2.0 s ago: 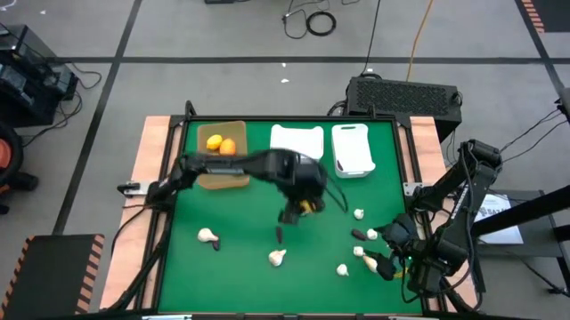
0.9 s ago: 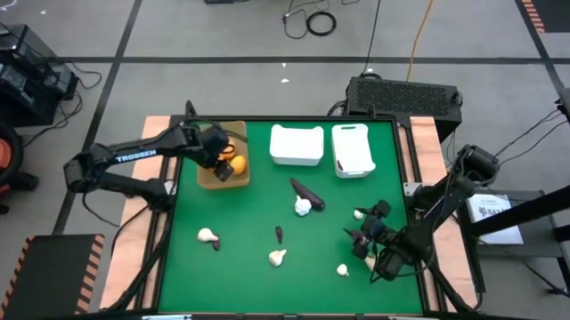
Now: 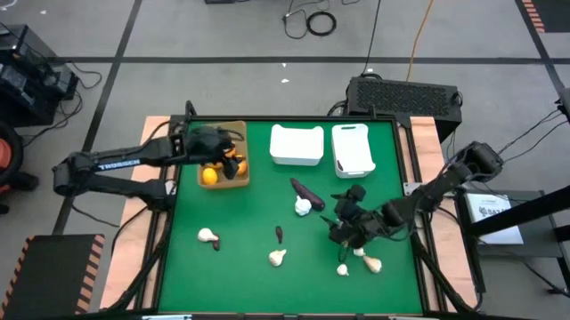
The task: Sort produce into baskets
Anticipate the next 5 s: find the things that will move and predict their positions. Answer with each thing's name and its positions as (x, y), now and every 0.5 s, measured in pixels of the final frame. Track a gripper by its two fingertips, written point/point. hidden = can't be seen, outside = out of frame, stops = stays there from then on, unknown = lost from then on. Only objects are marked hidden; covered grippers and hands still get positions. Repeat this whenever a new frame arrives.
robot's left gripper: (237, 146)/(246, 159) (265, 161)/(268, 178) (275, 167)/(277, 185) (275, 168)/(277, 187) (275, 168)/(277, 187) (275, 168)/(277, 187) (271, 162)/(275, 179) (258, 152)/(266, 167) (256, 151)/(262, 168) (257, 154)/(262, 171) (258, 156)/(262, 173)
robot's right gripper: (321, 217)/(330, 197) (334, 227)/(341, 208) (350, 213)/(366, 201) (351, 215)/(366, 206) (353, 214)/(361, 209) (344, 217)/(348, 214) (312, 173)/(316, 169) (304, 143)/(307, 140) (296, 138)/(301, 133) (294, 150)/(301, 140) (288, 216)/(287, 201)

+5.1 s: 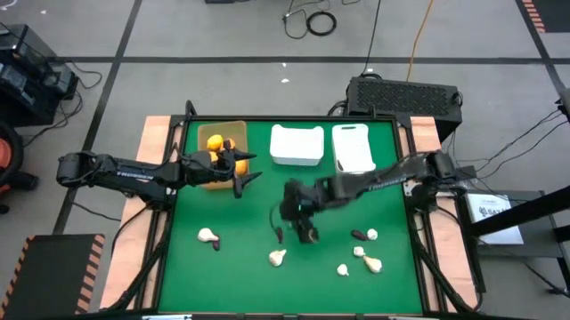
robot's left gripper: (258, 156)/(262, 173) (258, 158)/(262, 174) (258, 158)/(262, 175) (258, 159)/(262, 176) (258, 160)/(262, 176) (258, 160)/(262, 176) (258, 160)/(262, 176) (258, 160)/(262, 176) (258, 160)/(262, 177) (251, 154)/(258, 169) (241, 147)/(250, 161)
robot's right gripper: (287, 228)/(283, 213) (279, 261)/(270, 249) (277, 269)/(268, 257) (278, 268)/(269, 255) (276, 242)/(277, 227) (279, 246)/(285, 225) (282, 245)/(291, 226) (285, 244)/(293, 230) (283, 225)/(286, 216) (283, 171)/(287, 163) (289, 147)/(295, 139)

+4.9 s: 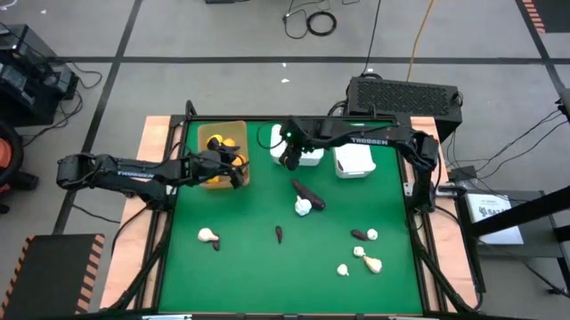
robot's left gripper: (241, 148)/(250, 162) (240, 148)/(249, 161) (230, 153)/(239, 166) stops
robot's right gripper: (288, 150)/(293, 142) (289, 146)/(299, 135) (263, 203)/(266, 187) (305, 235)/(309, 218) (340, 271)/(346, 253) (344, 278)/(348, 261) (338, 274)/(340, 263) (336, 263)/(336, 260) (299, 189)/(300, 186) (296, 141)/(298, 137) (300, 141)/(305, 132)

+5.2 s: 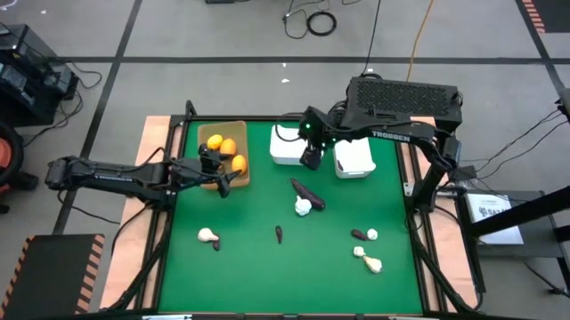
robot's left gripper: (234, 156)/(242, 170) (238, 152)/(246, 168) (242, 158)/(247, 176) (245, 164)/(248, 182) stops
robot's right gripper: (305, 155)/(311, 145) (321, 210)/(324, 199) (322, 223)/(328, 211) (320, 226)/(328, 216) (299, 209)/(302, 196) (298, 214)/(302, 195) (309, 217)/(315, 198) (347, 244)/(354, 226) (368, 246)/(375, 229) (371, 242)/(377, 230) (374, 234)/(375, 231)

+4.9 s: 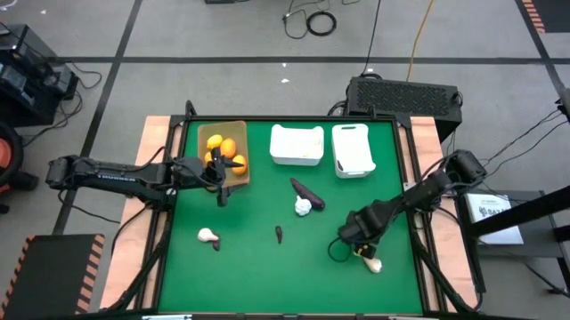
large garlic with tan stem: (207, 236) (207, 236) (207, 236) (207, 236) (207, 236) (207, 236) (207, 236) (207, 236) (207, 235) (207, 230) (224, 220)
robot's left gripper: (245, 166)/(247, 184) (245, 165)/(247, 183) (227, 152)/(234, 168) (221, 146)/(230, 162) stops
robot's right gripper: (373, 235)/(374, 232) (328, 202)/(329, 199) (291, 141)/(293, 138) (292, 138)/(298, 132) (283, 145)/(291, 136) (240, 202)/(243, 189) (210, 225)/(214, 211) (210, 243)/(214, 230) (212, 240)/(214, 232) (212, 234)/(212, 233) (231, 224)/(231, 224)

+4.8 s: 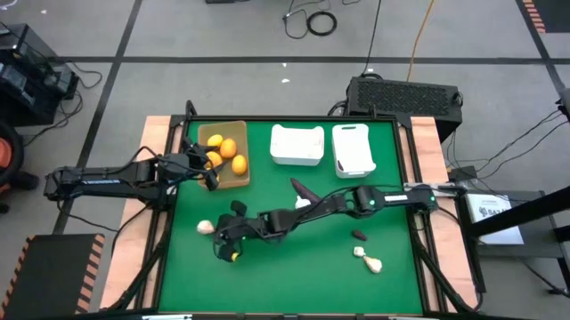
large garlic with tan stem: (207, 228) (249, 190) (274, 147) hidden hidden (290, 149) stops
robot's left gripper: (218, 147)/(227, 162) (218, 147)/(227, 161) (218, 147)/(227, 161) (219, 148)/(228, 162) (226, 152)/(233, 168) (226, 153)/(233, 169) (226, 152)/(234, 168) (227, 153)/(234, 169) (228, 153)/(234, 169) (230, 154)/(237, 170) (233, 155)/(240, 170)
robot's right gripper: (213, 230)/(213, 230) (257, 198)/(257, 198) (283, 152)/(283, 151) (296, 139)/(298, 136) (306, 148)/(310, 139) (298, 176)/(303, 166) (293, 200)/(302, 189) (298, 220)/(312, 204) (348, 268)/(363, 252) (354, 260)/(369, 246) (357, 256)/(366, 248)

